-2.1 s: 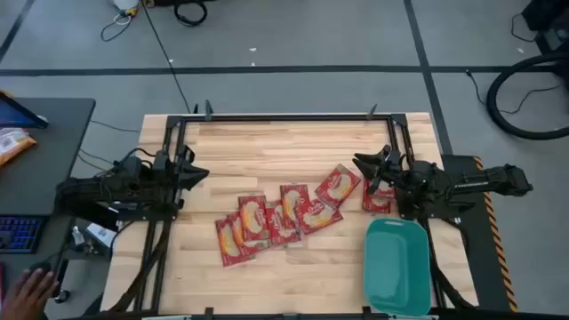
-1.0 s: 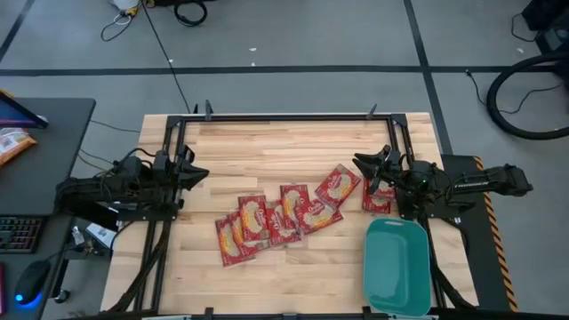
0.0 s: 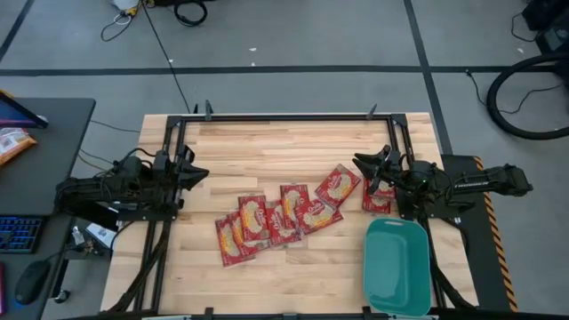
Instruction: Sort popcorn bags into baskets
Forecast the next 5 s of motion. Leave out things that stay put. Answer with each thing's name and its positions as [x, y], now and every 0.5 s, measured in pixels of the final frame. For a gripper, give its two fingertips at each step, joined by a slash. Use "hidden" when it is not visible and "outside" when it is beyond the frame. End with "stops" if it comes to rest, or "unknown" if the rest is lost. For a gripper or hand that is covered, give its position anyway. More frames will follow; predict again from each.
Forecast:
robot's right gripper: [352, 158]/[354, 153] [352, 158]/[354, 153] [352, 158]/[355, 152] [357, 153]/[358, 149] [337, 159]/[339, 154] [322, 169]/[325, 163] [325, 186]/[327, 180] [315, 215]/[316, 209] [311, 236]/[310, 225] [310, 239]/[310, 225] [312, 233]/[312, 223]

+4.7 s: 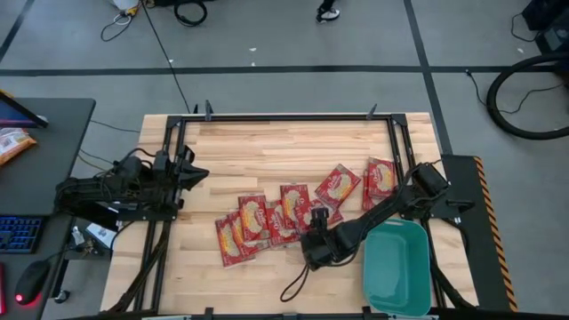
red popcorn bag: [317, 214] [319, 214] hidden hidden hidden [384, 261] [410, 274] [394, 276] [397, 269] [391, 264] [385, 262]
robot's right gripper: [311, 238]/[310, 224] [313, 231]/[312, 224] [317, 224]/[317, 224] [326, 222]/[326, 222] [334, 241]/[334, 241] [367, 250]/[367, 249] [402, 255]/[402, 255] [393, 253]/[393, 253] [395, 250]/[396, 250] [399, 250]/[402, 250] [380, 252]/[391, 251]

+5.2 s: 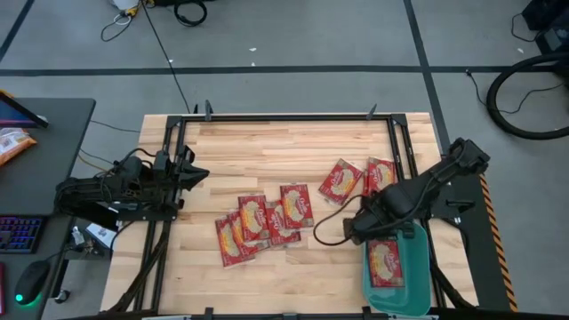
red popcorn bag: [296, 206] [296, 206] [296, 206] [296, 206] [296, 206] [297, 206] [301, 206] [309, 207] [309, 211] [306, 217] [310, 227]
robot's right gripper: [367, 240]/[378, 240] [320, 203]/[329, 201] [298, 186]/[305, 181] [300, 178]/[306, 171] [276, 199]/[284, 190] [279, 202]/[287, 194] [286, 202]/[293, 195] [292, 204]/[292, 203] stops

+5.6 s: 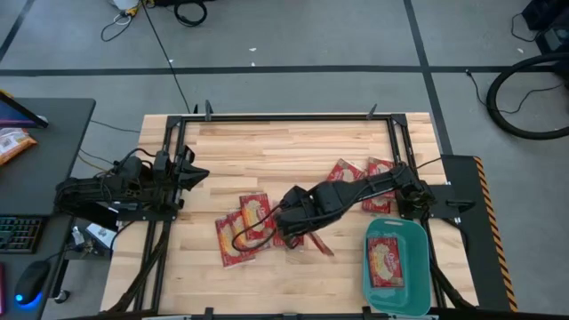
red popcorn bag: [315, 238] [349, 255] [390, 266] [385, 259] [390, 260] stops
robot's right gripper: [300, 222]/[300, 222] [341, 244]/[341, 244] [386, 245]/[386, 245] [387, 246]/[389, 244] [370, 234]/[375, 233] [321, 200]/[325, 198] [280, 205]/[283, 203] [275, 219]/[276, 218] [313, 193]/[315, 191] [336, 203]/[345, 194] [348, 205]/[354, 193]

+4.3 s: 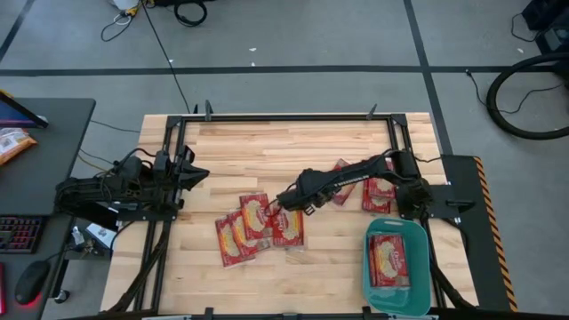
red popcorn bag: [341, 181] [341, 181] [339, 180] [337, 179] [334, 182] [327, 204] [331, 226] [354, 251] [384, 281] [397, 286] [401, 279]
robot's right gripper: [326, 195]/[333, 189] [347, 206]/[354, 194] [343, 199]/[346, 187] [329, 195]/[329, 192] [330, 193]/[330, 193] [318, 205]/[318, 205] [319, 221]/[319, 221] [340, 238]/[340, 238] [375, 267]/[376, 267] [398, 274]/[398, 274] [399, 262]/[399, 262]

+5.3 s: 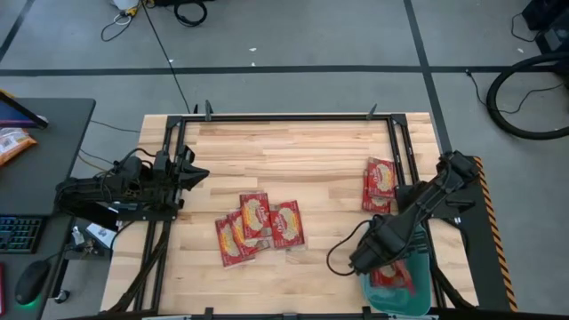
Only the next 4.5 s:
red popcorn bag: [397, 268] [388, 261] stops
red popcorn bag: [381, 179] [381, 179] [381, 179] [381, 179] [381, 179] [381, 179] [381, 179] [381, 179] [366, 182] [327, 189]
robot's right gripper: [398, 255]/[401, 255] [376, 250]/[384, 249] [338, 239]/[346, 237] [287, 222]/[291, 216] [289, 212]/[294, 208] [322, 183]/[327, 179] [351, 174]/[356, 170] [377, 177]/[382, 174] [365, 184]/[370, 180] [321, 191]/[326, 187]

